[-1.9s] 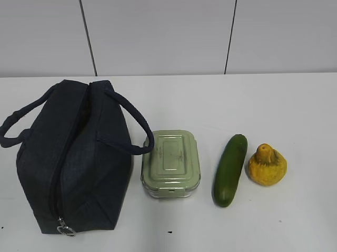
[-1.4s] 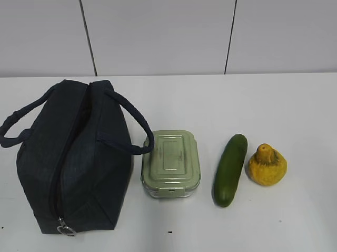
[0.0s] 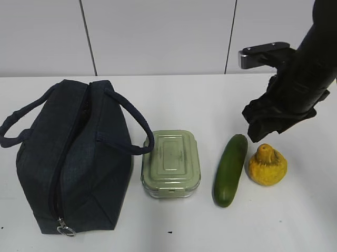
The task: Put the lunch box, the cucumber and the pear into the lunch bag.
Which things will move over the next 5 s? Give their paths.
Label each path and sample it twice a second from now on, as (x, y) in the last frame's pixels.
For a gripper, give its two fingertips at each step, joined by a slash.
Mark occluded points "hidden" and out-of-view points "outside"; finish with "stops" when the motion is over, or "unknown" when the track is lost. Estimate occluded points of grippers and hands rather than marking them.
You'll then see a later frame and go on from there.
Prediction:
yellow pear: (267, 165) (267, 165) (267, 165) (269, 165) (273, 135) (240, 103) (192, 87) (131, 93) (85, 98) hidden hidden
robot's left gripper: outside outside outside outside outside outside (28, 154)/(42, 151) (36, 152)/(36, 151) stops
robot's right gripper: (254, 137)/(275, 129) (252, 151)/(273, 144) (252, 157)/(272, 151) (260, 155)/(271, 151) (266, 124)/(277, 120) (245, 79)/(256, 77) (183, 64)/(194, 63) (105, 33)/(117, 35) (96, 95)/(106, 96) (78, 86)/(100, 89) (125, 66)/(148, 64)

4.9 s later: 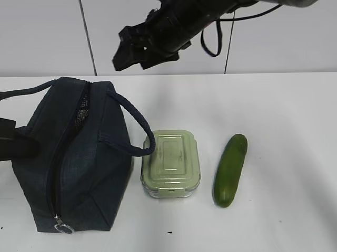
green cucumber: (230, 170) (230, 170) (230, 170) (230, 170) (230, 170) (230, 170) (230, 170) (237, 175) (241, 171) (234, 131) (202, 90)
robot's right gripper: (113, 67)/(135, 67) (178, 94)/(201, 86) (205, 110)/(228, 104) (222, 141)/(243, 138) (225, 141)/(242, 141) (227, 140)/(244, 140) (221, 146)/(253, 144) (226, 166)/(251, 164) (231, 167)/(250, 165) (224, 125)/(242, 122) (196, 70)/(215, 67)

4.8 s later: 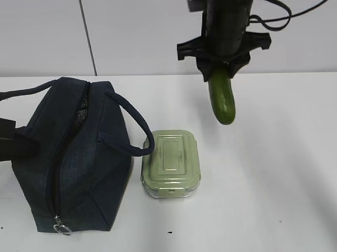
green cucumber: (221, 91) (162, 88) (99, 108) (75, 126) (78, 140) hidden hidden hidden hidden hidden hidden
robot's right gripper: (208, 81)/(227, 78) (147, 69)/(167, 67) (57, 58)/(83, 63) (76, 121)/(98, 121) (64, 132)/(88, 132) (55, 92)/(82, 91) (122, 75)/(145, 69) (200, 49)/(217, 49) (227, 75)/(239, 81) (221, 106)/(232, 113) (217, 143)/(227, 148)

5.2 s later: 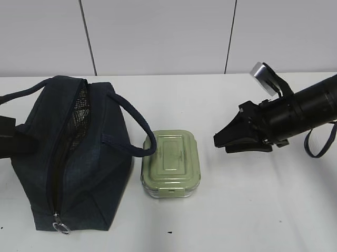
green-lidded lunch box: (171, 164) (171, 164) (171, 164) (168, 164) (175, 163) (187, 153) (190, 136) (189, 99) (143, 68) (121, 85) (112, 116)
robot's right gripper: (215, 142)/(225, 147) (199, 143)/(215, 150) (184, 160)/(202, 170) (177, 158)/(192, 167) (179, 158)/(189, 165) (202, 146)/(210, 155) (201, 128)/(208, 137) (202, 92)/(209, 102) (164, 57)/(172, 69) (90, 55)/(103, 69) (108, 99)/(122, 108)

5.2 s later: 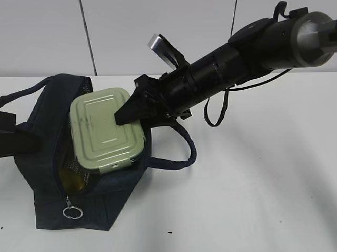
dark blue lunch bag: (81, 153) (80, 152) (79, 152) (79, 151) (80, 150) (80, 148) (129, 141) (164, 141) (165, 145) (165, 147) (166, 148)
green-lidded lunch box: (107, 131) (95, 135) (86, 138) (84, 137) (85, 136) (87, 135) (132, 128) (164, 130) (165, 133) (166, 136) (167, 136)
yellow pear: (71, 182) (70, 182) (70, 183) (71, 182) (73, 180) (75, 178) (127, 168) (163, 167) hidden hidden hidden
robot's left gripper: (38, 145)/(38, 145) (39, 144)/(39, 144) (39, 144)/(39, 144) (39, 143)/(39, 143) (39, 143)/(39, 143) (43, 135)/(43, 135) (77, 117)/(77, 117) (141, 119)/(141, 119) (148, 128)/(150, 127) (135, 135)/(151, 137) (138, 160)/(152, 171)
robot's right gripper: (118, 117)/(132, 123) (106, 129)/(122, 132) (73, 103)/(97, 110) (96, 92)/(122, 93) (114, 120)/(136, 118) (124, 119)/(124, 119) (151, 96)/(151, 96) (192, 99)/(192, 99) (186, 105)/(189, 105) (178, 104)/(195, 103) (183, 89)/(200, 87)

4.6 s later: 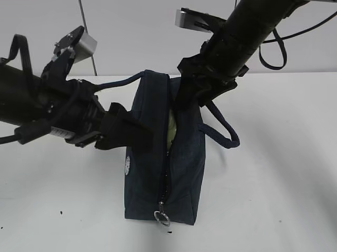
robot's left gripper: (133, 136)/(150, 139) (138, 161)/(152, 173) (140, 166)/(149, 172) (145, 170)/(145, 170) (145, 171)/(145, 171) (147, 169)/(147, 169) (148, 167)/(149, 167) (150, 165)/(151, 165) (151, 165)/(151, 165) (150, 167)/(150, 167) (139, 171)/(150, 179)
robot's right gripper: (178, 105)/(195, 103) (185, 88)/(202, 85) (203, 129)/(216, 119) (195, 212)/(204, 192) (191, 211)/(200, 192) (176, 249)/(183, 225) outside/(181, 237) (162, 239)/(171, 222) (162, 229)/(167, 221) (158, 226)/(159, 226) (160, 232)/(160, 231)

